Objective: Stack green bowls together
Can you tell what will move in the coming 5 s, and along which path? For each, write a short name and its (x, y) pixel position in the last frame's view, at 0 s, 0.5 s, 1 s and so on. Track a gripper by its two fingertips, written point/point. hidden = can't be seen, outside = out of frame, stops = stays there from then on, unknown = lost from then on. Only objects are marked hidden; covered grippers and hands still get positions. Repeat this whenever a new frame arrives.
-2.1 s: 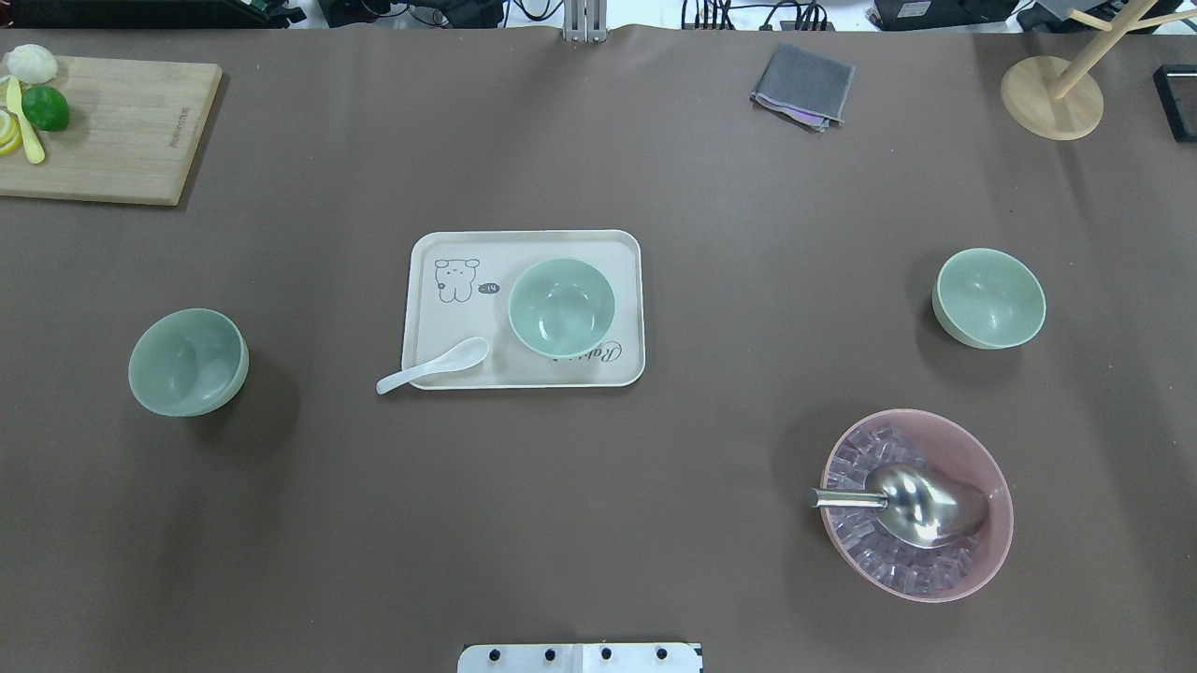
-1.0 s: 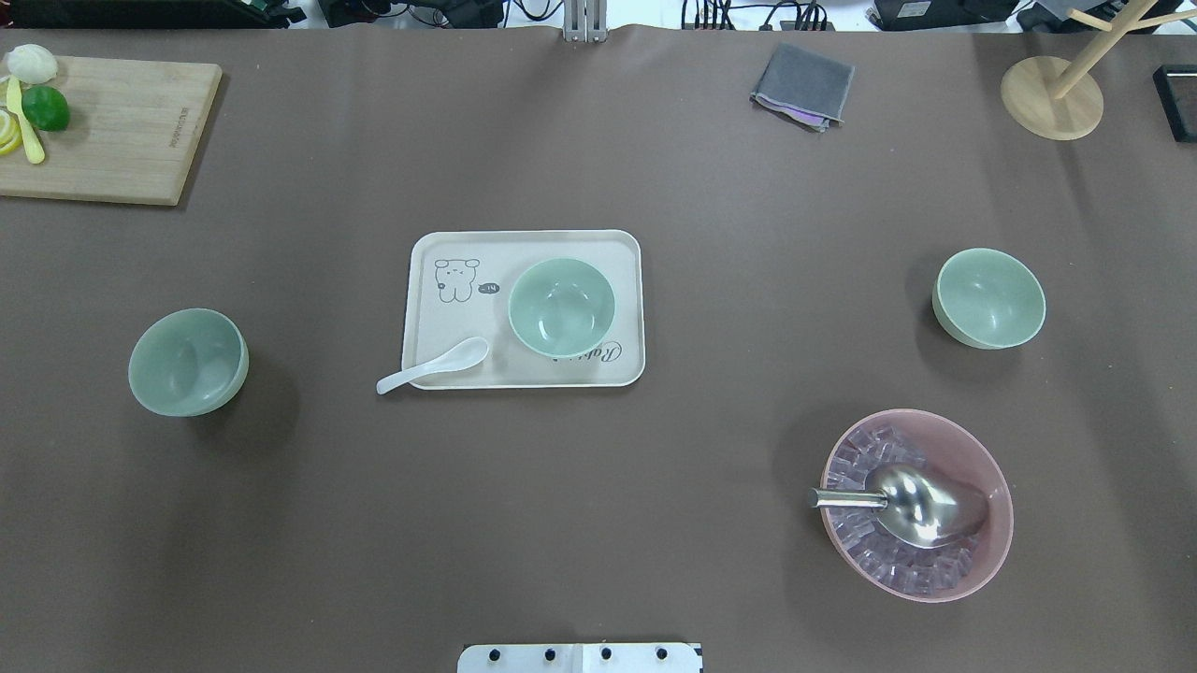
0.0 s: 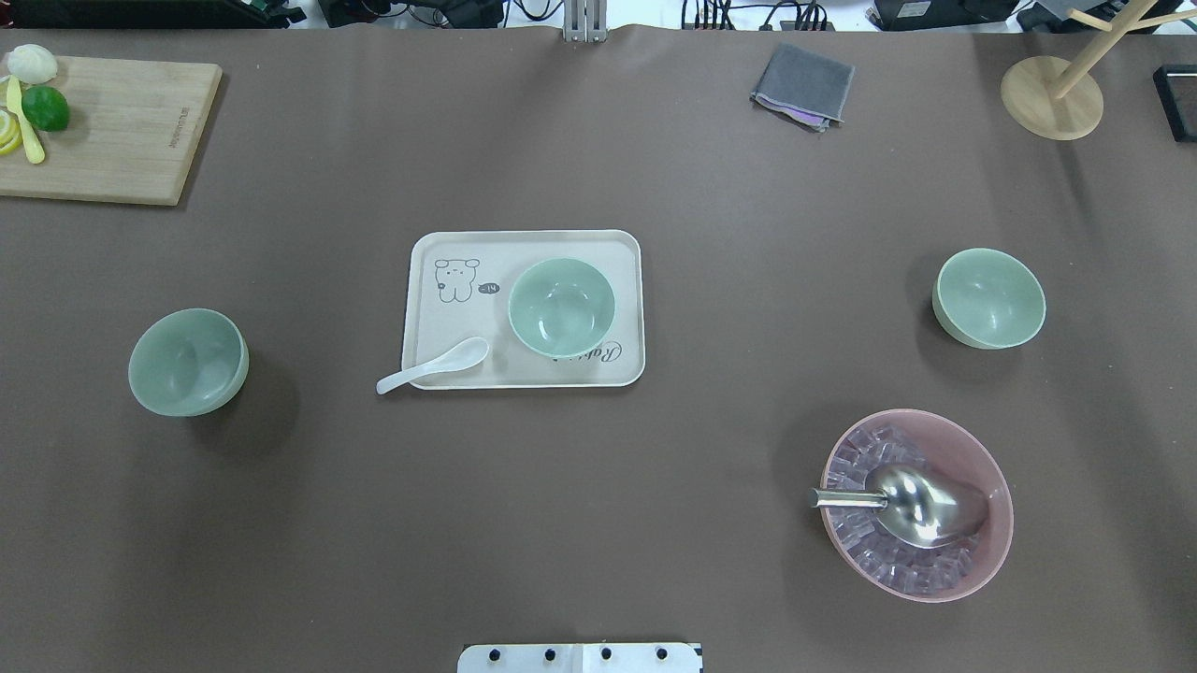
robot's left gripper: outside outside outside outside outside/(16, 246) (58, 292)/(125, 298) (105, 331)/(162, 339) (127, 344)/(156, 348) (126, 350)/(146, 353) stops
robot's right gripper: outside outside outside outside (1165, 275)/outside (1142, 279)/outside stops

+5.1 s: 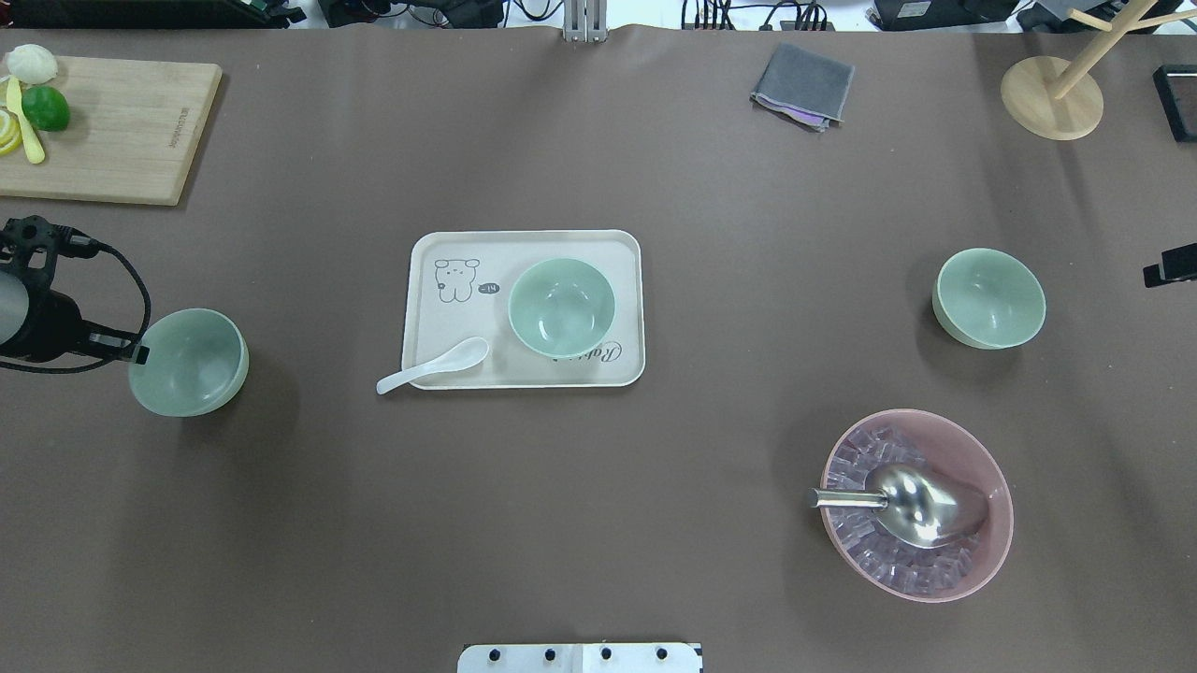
green bowl: (189, 363) (189, 363) (193, 365) (234, 344) (316, 326) (460, 312) (540, 314) (558, 307) (570, 300) stops
robot's left gripper: (134, 353)/(145, 355) (135, 354)/(143, 356) (142, 355)/(145, 356) (162, 350)/(165, 351) (250, 297)/(253, 297) (392, 306)/(395, 306) (480, 312)/(483, 312) (506, 302)/(510, 302) stops

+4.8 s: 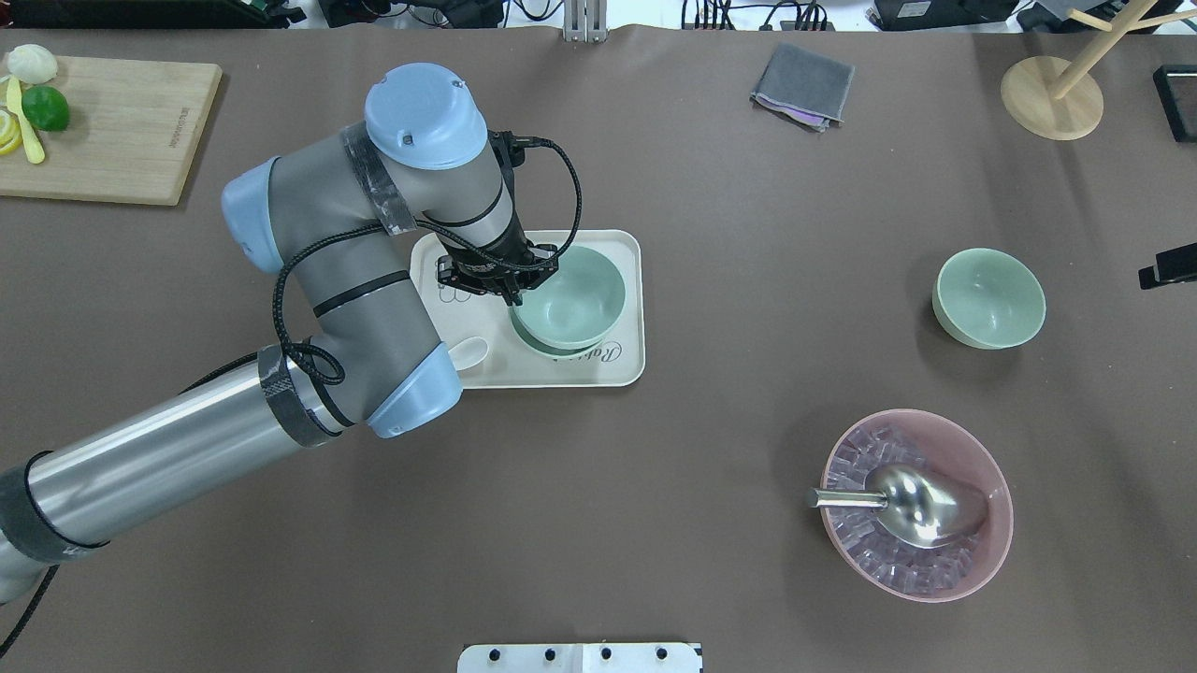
robot's left gripper: (513, 297)/(516, 297) (511, 298)/(514, 298) (513, 296)/(516, 296) (512, 297)/(515, 297) (509, 299)/(512, 299) (509, 300)/(512, 300) (511, 302)/(514, 302) (512, 304)/(515, 304) (508, 305)/(518, 304) (482, 297)/(548, 292) (436, 273)/(514, 269)

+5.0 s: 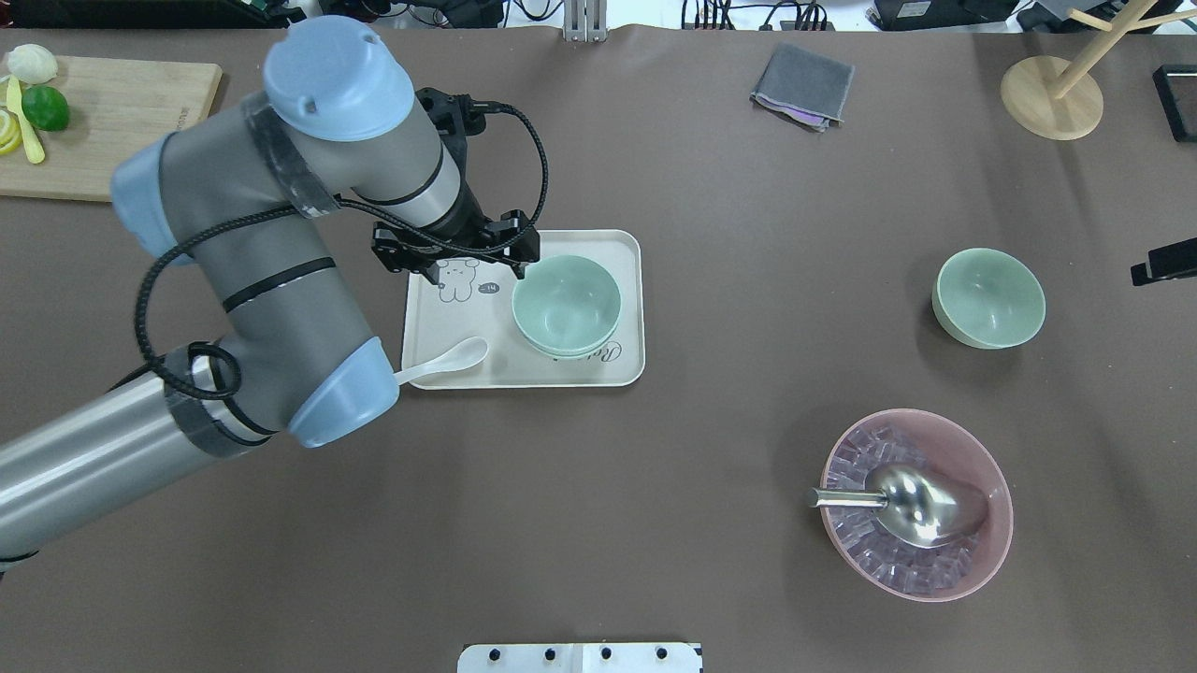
robot's left gripper: (440, 274)/(517, 270) (213, 209)/(303, 225) outside outside outside stops
robot's right gripper: (1135, 276)/outside (1124, 262)/outside (1104, 248)/(1180, 247) (1019, 230)/(1094, 231) (1015, 265)/(1078, 266) (1029, 283)/(1072, 285) (1025, 295)/(1062, 296) (1020, 305)/(1053, 306) (1027, 308)/(1047, 309) stops

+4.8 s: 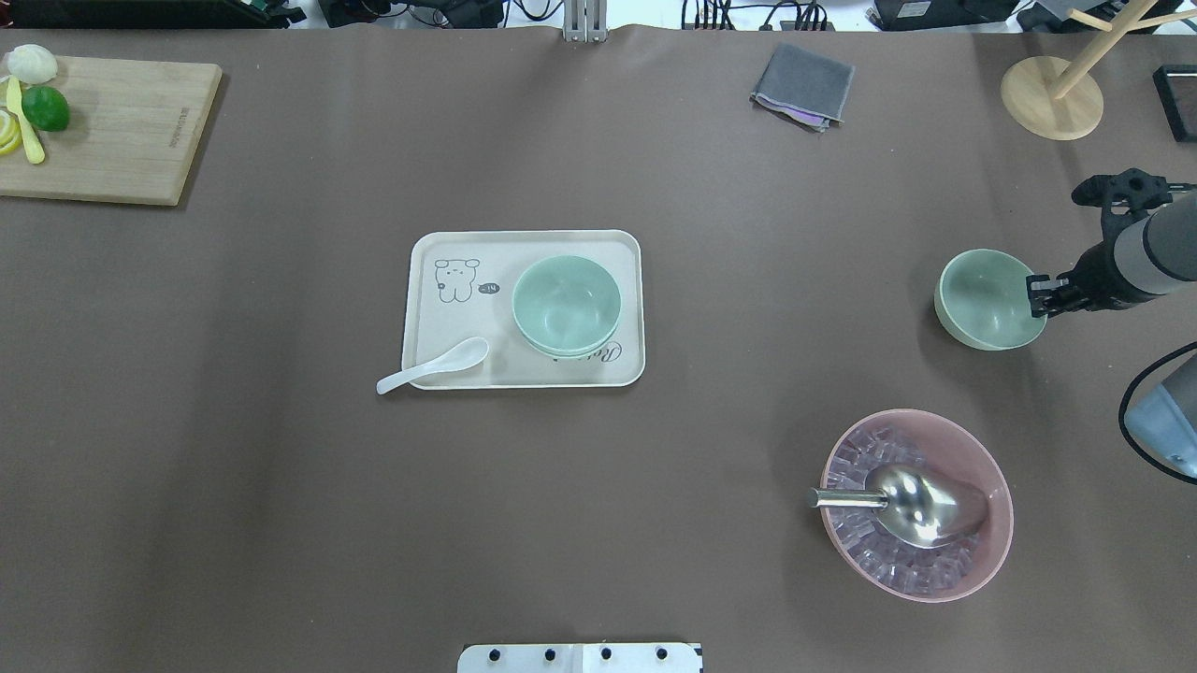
green bowl: (991, 299) (972, 297) (896, 252) (743, 252) (624, 265) (587, 273) (581, 277) (576, 281) (574, 282) (571, 285) (567, 292)
robot's right gripper: (1032, 309)/(1044, 309) (1023, 300)/(1027, 300) (947, 249)/(951, 249) (788, 239)/(792, 240) (679, 279)/(683, 280) (644, 285)/(648, 286) (637, 288)/(640, 289) (631, 289)/(634, 290) (628, 288)/(632, 289) (627, 294)/(630, 296) (623, 300)/(627, 301)

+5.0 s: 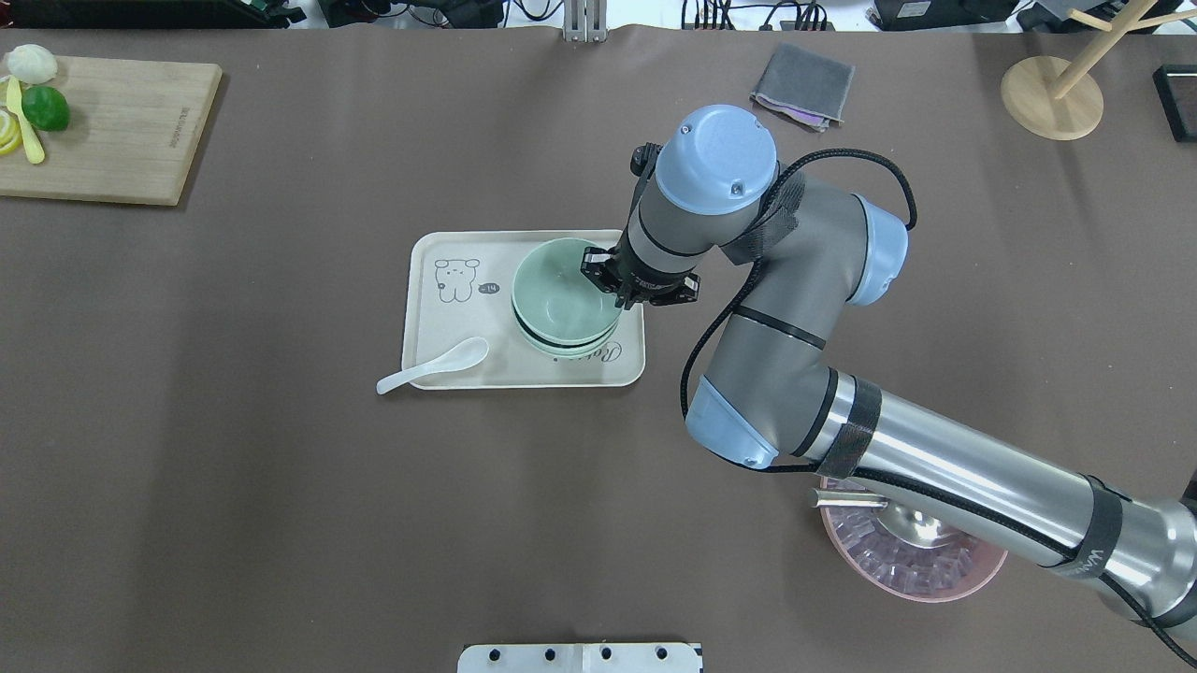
robot's right gripper: (623, 300)/(627, 301) (622, 305)/(625, 305) (622, 307)/(625, 308) (622, 307)/(626, 308) (622, 307)/(626, 308) (619, 306)/(624, 307) (591, 289)/(641, 301) (612, 252)/(680, 271) (731, 210)/(801, 223) (957, 200)/(1030, 198) (1168, 239)/outside

